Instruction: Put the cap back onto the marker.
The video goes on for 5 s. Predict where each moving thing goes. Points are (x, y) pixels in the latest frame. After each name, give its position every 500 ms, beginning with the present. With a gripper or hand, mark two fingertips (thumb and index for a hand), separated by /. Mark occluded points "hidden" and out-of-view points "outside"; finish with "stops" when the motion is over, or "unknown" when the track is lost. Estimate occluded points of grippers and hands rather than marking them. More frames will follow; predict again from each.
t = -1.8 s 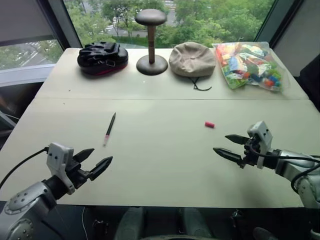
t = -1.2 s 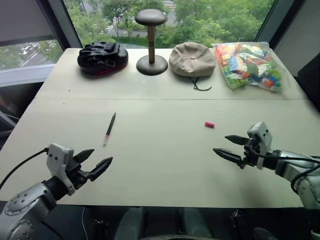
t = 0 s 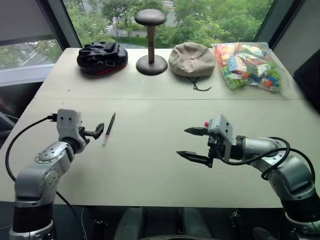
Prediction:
black marker with pink end: (110, 130) (110, 130) (109, 130) (111, 128) (115, 124) (114, 129) (113, 135) (111, 133) (120, 124) (135, 121) (145, 123)
pink marker cap: (210, 125) (209, 125) (208, 125) (207, 124) (206, 124) (203, 123) (202, 122) (201, 122) (193, 122) (184, 122) (178, 122)
left gripper: (79, 121)/(103, 124) (93, 123)/(112, 124) (102, 124)/(115, 125) (110, 123)/(117, 125) (117, 120)/(119, 123) (118, 126)/(119, 130) (117, 132)/(118, 137) (116, 130)/(117, 135) (125, 122)/(125, 126) (140, 118)/(140, 122) (150, 120)/(151, 124)
right gripper: (184, 130)/(177, 152) (183, 132)/(175, 153) (184, 133)/(174, 153) (191, 125)/(181, 144) (204, 112)/(192, 129) (205, 110)/(196, 127) (203, 116)/(197, 128) (201, 120)/(199, 125) (193, 120)/(191, 124) (184, 120)/(183, 125) (178, 120)/(177, 125)
human hand: outside (299, 53)/(298, 57) (294, 56)/(294, 59) (291, 59)/(291, 61) (290, 61)/(290, 62) (286, 59)/(286, 61) (282, 58)/(282, 60) (281, 58)/(281, 60) (282, 58)/(282, 60) (282, 58)/(282, 60) (282, 59)/(277, 59)

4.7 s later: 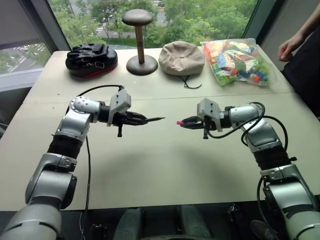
black marker with pink end: (142, 121) (147, 124) (147, 125) (147, 126) (149, 127) (150, 128) (150, 126) (149, 122) (149, 119) (148, 116) (150, 113)
pink marker cap: (182, 123) (176, 121) (176, 122) (175, 123) (175, 125) (174, 127) (172, 125) (170, 122) (169, 119) (169, 116) (170, 113)
left gripper: (147, 119)/(147, 122) (153, 121)/(153, 125) (152, 122)/(152, 126) (151, 124)/(152, 127) (153, 124)/(154, 128) (154, 125)/(155, 130) (154, 124)/(155, 128) (154, 120)/(155, 124) (154, 117)/(154, 121) (154, 114)/(154, 117) (156, 112)/(156, 115)
right gripper: (182, 121)/(180, 125) (176, 119)/(174, 125) (176, 120)/(174, 125) (175, 121)/(174, 126) (175, 123)/(173, 127) (174, 125)/(172, 129) (172, 123)/(170, 128) (170, 119)/(169, 124) (168, 117)/(167, 121) (168, 113)/(167, 118) (166, 108)/(166, 116)
human hand: (281, 58)/(281, 60) (283, 59)/(274, 58) (283, 59)/(268, 56) (282, 59)/(261, 54) stops

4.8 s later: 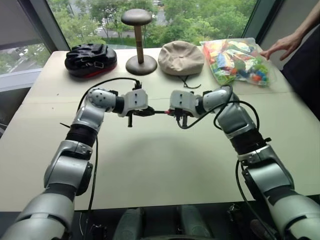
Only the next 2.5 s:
black marker with pink end: (149, 112) (153, 116) (146, 107) (120, 120) (104, 134) (102, 134)
pink marker cap: (170, 113) hidden (152, 91) (128, 108) (111, 122) (110, 123)
left gripper: (154, 110)/(154, 114) (159, 114)/(159, 117) (149, 105)/(150, 108) (120, 118)/(123, 120) (98, 128)/(114, 129) (95, 121)/(120, 121)
right gripper: (169, 110)/(167, 115) (163, 104)/(163, 119) (175, 93)/(170, 110) (191, 91)/(180, 105) (197, 96)/(185, 108) (198, 100)/(187, 111)
human hand: (280, 59)/(259, 53) (280, 59)/(259, 53) (281, 59)/(261, 53) (282, 59)/(261, 53) (284, 61)/(264, 55) (287, 63)/(266, 56)

